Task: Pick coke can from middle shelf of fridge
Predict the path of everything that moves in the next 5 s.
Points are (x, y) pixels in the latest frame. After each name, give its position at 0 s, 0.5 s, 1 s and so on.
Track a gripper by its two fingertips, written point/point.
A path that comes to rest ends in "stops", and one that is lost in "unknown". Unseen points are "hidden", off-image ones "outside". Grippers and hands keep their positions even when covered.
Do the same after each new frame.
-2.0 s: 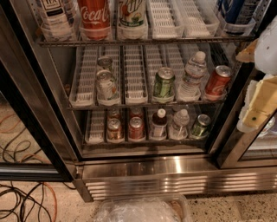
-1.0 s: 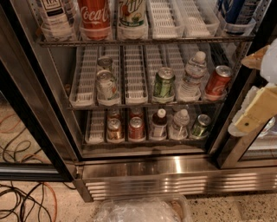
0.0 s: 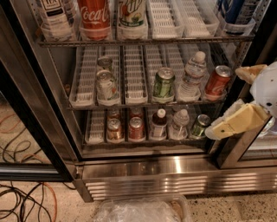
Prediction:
robot gripper: (208, 134)/(236, 71) (205, 131)/(238, 70) (201, 127)/(241, 70) (196, 125)/(240, 71) (187, 121)/(239, 76) (178, 114)/(234, 78) (170, 108)/(230, 81) (168, 106)/(228, 81) (180, 101)/(243, 84) (202, 113)/(268, 104) (207, 116)/(273, 109)

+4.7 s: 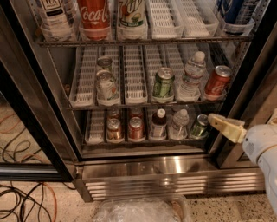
robot gripper: (209, 118)/(275, 110) (205, 115)/(272, 109) (201, 112)/(268, 108) (193, 112)/(261, 112) (193, 112)/(262, 115) (188, 119)/(255, 120) (182, 121)/(246, 123) (175, 119)/(240, 124) (173, 114)/(238, 125) (172, 111)/(238, 125) (176, 113)/(241, 124)

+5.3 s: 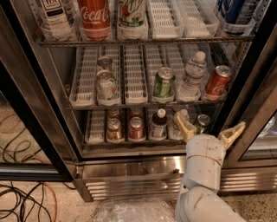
robot gripper: (178, 114)/(244, 124) (178, 111)/(243, 122) (177, 107)/(241, 118) (176, 102)/(238, 114) (176, 97)/(237, 111) (178, 95)/(239, 111) (182, 93)/(242, 110) (185, 93)/(239, 108) (195, 92)/(230, 102) (196, 92)/(229, 101) (205, 93)/(222, 98)

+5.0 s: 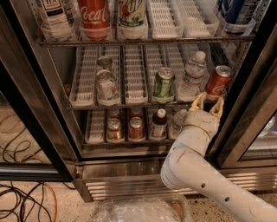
robot gripper: (205, 93)/(222, 98) (209, 94)/(219, 97) (206, 91)/(228, 98) (207, 89)/(229, 95) (206, 86)/(227, 91) (205, 84)/(226, 89) (206, 82)/(227, 88) (207, 81)/(229, 87) (206, 80)/(229, 86) (204, 78)/(229, 84) (202, 76)/(229, 82)

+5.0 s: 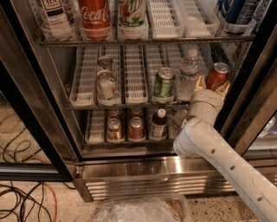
red Coca-Cola can: (216, 78) (216, 79) (216, 79) (217, 79) (216, 78) (217, 78) (220, 77) (223, 73) (225, 70) (227, 67) (229, 67)
robot gripper: (202, 76)/(229, 82) (199, 76)/(231, 83) (200, 76)/(231, 82) (202, 74)/(231, 79) (203, 73)/(231, 78) (204, 73)/(232, 78) (207, 72)/(234, 77) (210, 67)/(238, 74) (212, 64)/(241, 71) (214, 61)/(243, 68) (215, 62)/(245, 68)

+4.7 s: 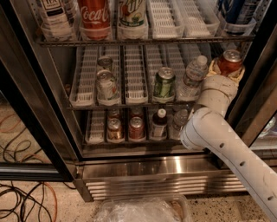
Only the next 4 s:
red Coca-Cola can: (228, 66) (229, 68) (230, 69) (233, 75) (229, 84) (222, 95) (214, 105) (206, 109) (203, 109)
robot gripper: (214, 60)/(244, 67) (215, 62)/(245, 68) (216, 65)/(247, 69) (218, 71)/(249, 75) (213, 80)/(245, 83) (206, 92)/(238, 93) (198, 103)/(231, 102) (190, 108)/(222, 103) (187, 109)/(219, 103)

